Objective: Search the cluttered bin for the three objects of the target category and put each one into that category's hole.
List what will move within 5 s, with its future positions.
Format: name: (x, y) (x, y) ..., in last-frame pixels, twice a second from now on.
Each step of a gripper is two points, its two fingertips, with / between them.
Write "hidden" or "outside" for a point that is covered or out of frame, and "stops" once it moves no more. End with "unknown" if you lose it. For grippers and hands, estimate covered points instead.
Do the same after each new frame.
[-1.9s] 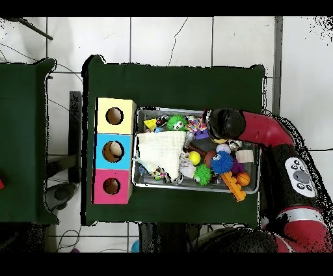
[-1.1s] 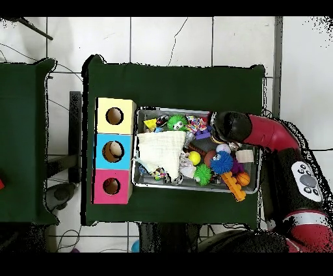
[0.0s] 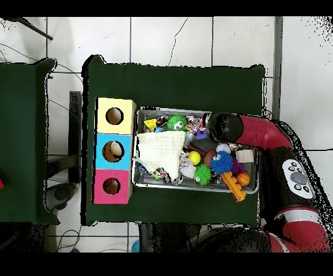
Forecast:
gripper: (210, 118)/(219, 119) (210, 117)/(219, 118) (211, 116)/(221, 117) (207, 124)/(216, 125) (206, 131)/(216, 132) (206, 132)/(215, 132) (206, 131)/(215, 132) (207, 132)/(216, 132) (208, 132)/(217, 133) (206, 134)/(215, 134) (205, 131)/(215, 131)

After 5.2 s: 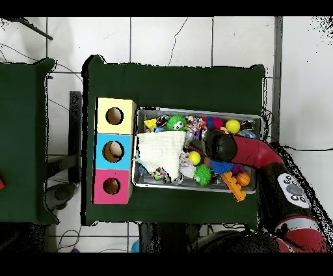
multicolored plush caterpillar: (211, 123) (211, 123) (212, 123) (212, 123) (212, 123) (212, 123) (214, 123) (217, 122) (221, 120) (221, 120) (221, 126)
gripper: (206, 130)/(215, 131) (207, 129)/(217, 130) (209, 126)/(218, 127) (209, 127)/(218, 128) (208, 126)/(216, 127) (211, 126)/(211, 126) (212, 126)/(212, 126) (222, 128)/(222, 128) (227, 125)/(227, 125) (226, 126)/(226, 126) (224, 132)/(224, 132)

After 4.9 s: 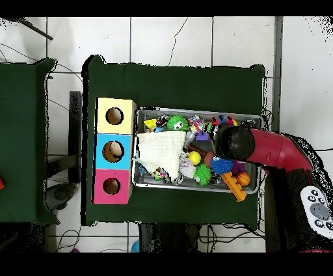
multicolored plush caterpillar: (220, 123) (226, 140) (230, 154) (224, 148) (218, 147) stops
gripper: (224, 129)/(224, 129) (229, 146)/(229, 146) (234, 158)/(234, 158) (232, 156)/(232, 156) (224, 156)/(234, 158) (221, 158)/(231, 160) (206, 154)/(216, 155) (187, 153)/(198, 153) (181, 154)/(191, 153) (173, 151)/(184, 151) (164, 151)/(175, 151)

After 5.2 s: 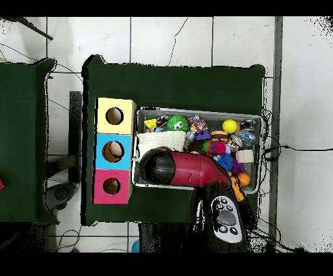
cream cloth: (162, 152) (163, 151) (167, 148) (173, 143) (176, 141) (182, 143) (202, 145) (207, 146) (207, 145) (218, 148) (237, 151)
blue spiky ball: hidden hidden hidden (168, 142) (169, 140) (171, 139) (183, 132) (186, 133) (186, 133) (189, 129) (193, 123)
gripper: (163, 153)/(173, 153) (166, 152)/(176, 152) (173, 145)/(183, 146) (182, 139)/(184, 139) (187, 139)/(187, 139) (198, 139)/(198, 139) (221, 148)/(221, 148) (225, 148)/(225, 148) (223, 146)/(223, 146) (228, 150)/(228, 150) (249, 154)/(249, 154)

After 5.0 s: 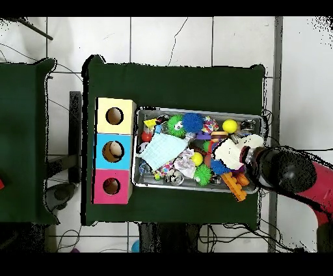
cream cloth: (237, 151) (244, 151) (244, 150) (243, 144) stops
gripper: (250, 154)/(250, 154) (260, 157)/(260, 157) (257, 154)/(259, 155) (250, 151)/(262, 154) (241, 148)/(252, 149) (211, 144)/(223, 144) (195, 147)/(207, 146) (193, 155)/(204, 154) (187, 156)/(198, 155) (171, 157)/(181, 156) (167, 157)/(177, 157)

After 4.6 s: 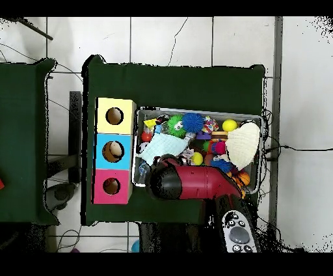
light blue cloth: (162, 150) (162, 150) (162, 150) (162, 150) (162, 150) (162, 150) (164, 149) (166, 150) (168, 151) (172, 152) (191, 152)
gripper: (167, 157)/(178, 156) (168, 158)/(178, 157) (173, 159)/(183, 159) (173, 161)/(183, 161) (166, 158)/(176, 159) (166, 157)/(175, 158) (167, 158)/(177, 159) (169, 154)/(177, 155) (176, 155)/(176, 155) (183, 152)/(183, 152) (206, 156)/(206, 156)

